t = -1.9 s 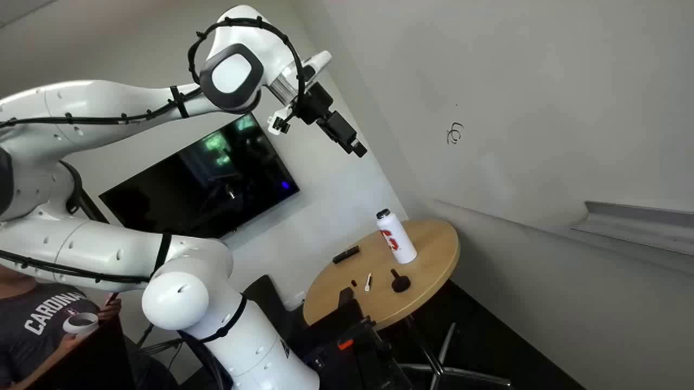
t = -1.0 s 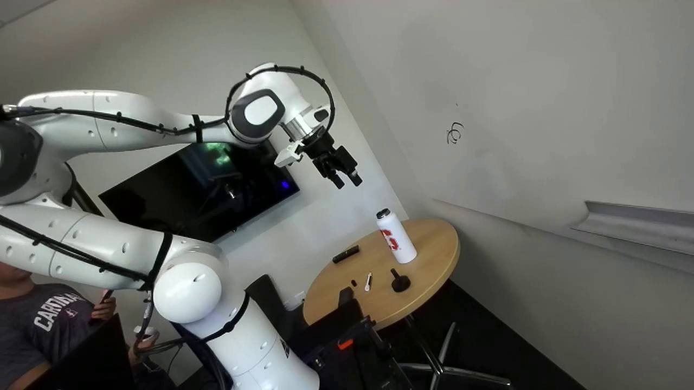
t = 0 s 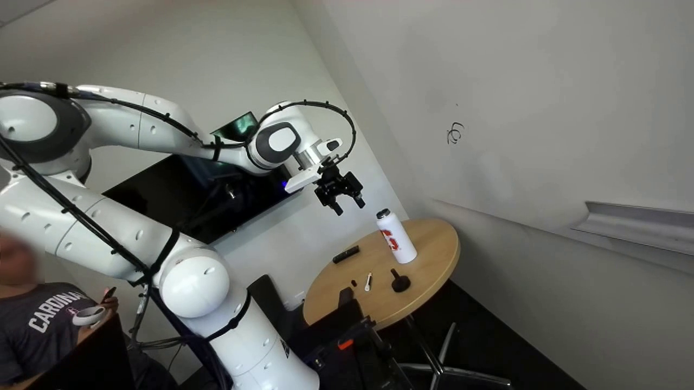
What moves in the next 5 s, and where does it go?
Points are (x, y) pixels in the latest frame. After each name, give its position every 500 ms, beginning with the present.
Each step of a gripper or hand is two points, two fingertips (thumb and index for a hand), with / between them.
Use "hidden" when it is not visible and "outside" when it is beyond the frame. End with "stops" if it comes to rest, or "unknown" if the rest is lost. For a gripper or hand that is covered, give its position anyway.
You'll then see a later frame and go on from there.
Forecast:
black bottle lid with loop handle: (400, 282) (400, 282) (400, 282) (400, 282) (400, 282) (400, 282) (400, 282) (397, 282) (383, 260) (370, 238) (357, 216)
hand (holding white controller) on the left: (93, 321)/(111, 313) (125, 334)/(137, 338) (127, 334)/(142, 331) (58, 328)/(75, 323) (48, 341)/(64, 336) (49, 339)/(65, 335) (49, 340)/(66, 336) (41, 317)/(59, 311) (35, 279)/(54, 273) (50, 295)/(68, 290) (78, 347)/(93, 343)
gripper: (363, 206)/(342, 213) (377, 231)/(355, 242) (389, 251)/(367, 262) (395, 254)/(373, 263) (400, 257)/(380, 269) (402, 265)/(382, 277) (399, 272)/(388, 279) (396, 275)/(391, 278) (386, 256)/(381, 258) (363, 225)/(358, 228) (353, 208)/(349, 211)

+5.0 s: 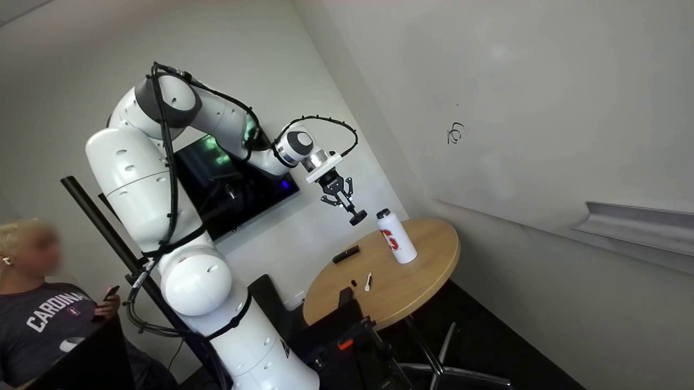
black bottle lid with loop handle: (357, 216) (355, 212) (353, 202) (360, 202) (366, 203) (372, 204) (377, 205) stops
hand (holding white controller) on the left: (78, 347)/(93, 343) (98, 332)/(111, 330) (120, 332)/(133, 333) (128, 337)/(143, 336) (132, 342)/(148, 340) (136, 345)/(152, 342) (138, 346)/(154, 344) (138, 346)/(155, 344) (137, 345)/(155, 344) (137, 345)/(154, 344) (133, 342)/(150, 341)
gripper: (353, 208)/(349, 211) (352, 204)/(348, 208) (350, 194)/(346, 197) (359, 195)/(355, 198) (365, 196)/(362, 199) (371, 198)/(368, 200) (377, 199)/(373, 201) stops

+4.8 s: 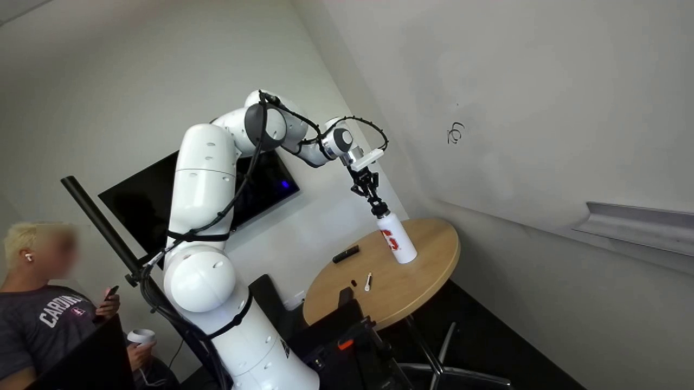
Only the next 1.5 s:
hand (holding white controller) on the left: (137, 344)/(154, 343) (128, 338)/(145, 337) (120, 331)/(136, 331) (112, 325)/(127, 325)

